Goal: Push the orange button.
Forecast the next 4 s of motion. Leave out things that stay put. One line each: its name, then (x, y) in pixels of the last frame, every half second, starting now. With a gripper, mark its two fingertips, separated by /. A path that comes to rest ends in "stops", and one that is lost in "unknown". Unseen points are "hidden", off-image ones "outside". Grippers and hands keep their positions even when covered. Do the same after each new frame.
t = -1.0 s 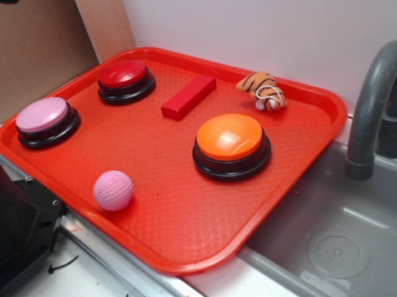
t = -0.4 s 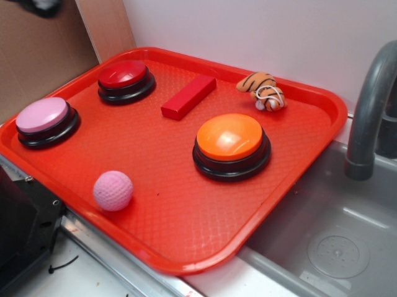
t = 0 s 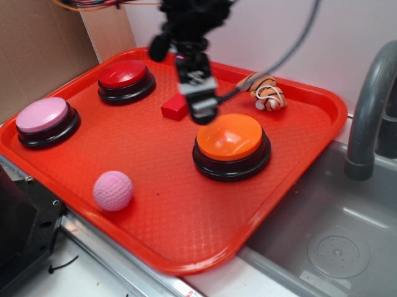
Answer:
robot's right gripper: (195, 74)/(208, 106) (248, 96)/(257, 127) (230, 114)/(237, 144) (234, 119)/(241, 150) (232, 116)/(238, 149) (231, 123)/(242, 152) (228, 116)/(240, 148) (211, 70)/(222, 103) (198, 63)/(209, 95)

